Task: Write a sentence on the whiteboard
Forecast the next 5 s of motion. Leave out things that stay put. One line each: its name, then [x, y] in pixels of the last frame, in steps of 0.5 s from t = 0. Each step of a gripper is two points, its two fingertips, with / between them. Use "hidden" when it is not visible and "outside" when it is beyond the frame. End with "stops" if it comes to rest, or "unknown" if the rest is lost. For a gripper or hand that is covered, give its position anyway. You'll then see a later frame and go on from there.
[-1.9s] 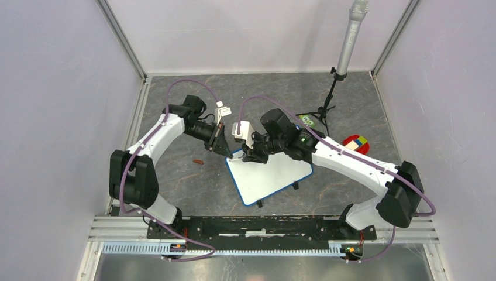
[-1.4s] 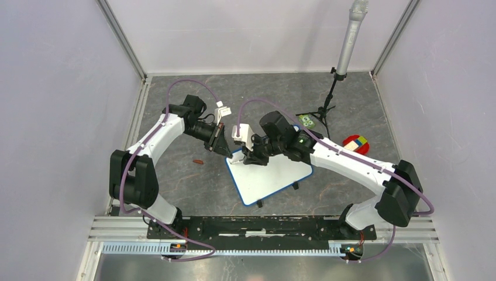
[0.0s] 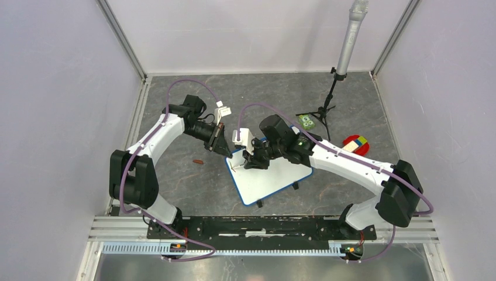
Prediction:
robot's right gripper: [245, 164]/[245, 163] [249, 160]/[249, 159] [248, 157]/[248, 156] [249, 161]/[250, 160] [251, 168]/[251, 167] [249, 161]/[249, 160] [251, 162]/[251, 161] [254, 161]/[254, 160] [254, 158]/[254, 157] [252, 159]/[252, 158] [253, 164]/[253, 163]

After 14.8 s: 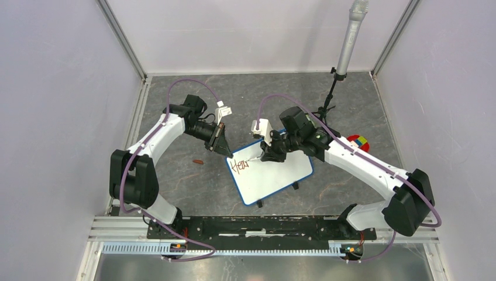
white marker pen: [262, 158] [263, 156] [264, 153] [263, 153] [266, 159] [269, 159] [271, 152] [272, 149] [272, 148] [273, 146] [274, 151]
robot's right gripper: [262, 157]/[262, 156] [265, 155]/[265, 154] [262, 152]/[262, 151] [262, 151]/[262, 150] [265, 160]/[265, 159] [268, 160]/[268, 159] [267, 152]/[267, 151] [275, 147]/[275, 146] stops

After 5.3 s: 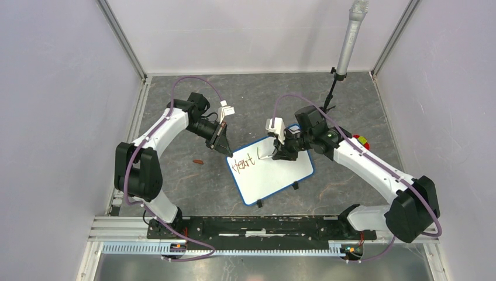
white marker pen: [274, 156] [274, 155] [274, 152] [276, 155] [278, 155] [277, 153] [278, 153] [280, 153] [279, 151] [278, 151] [280, 147]

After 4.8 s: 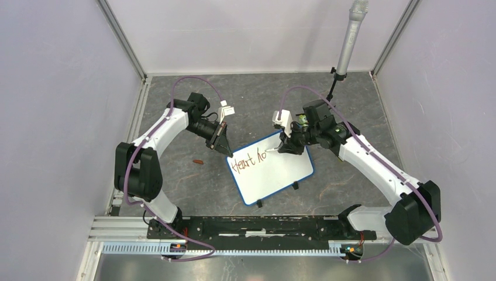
white marker pen: [281, 149] [280, 143] [281, 144] [284, 153] [286, 148] [285, 146] [284, 149] [286, 148] [287, 143] [288, 151] [291, 144]
robot's right gripper: [278, 149]/[279, 148] [279, 143]/[279, 142] [279, 144]/[280, 143] [283, 154]/[283, 153] [285, 147]/[285, 147] [283, 146]/[284, 145] [283, 152]/[283, 151] [285, 147]/[285, 146] [284, 139]/[285, 138] [287, 150]/[287, 149] [289, 144]/[289, 143]

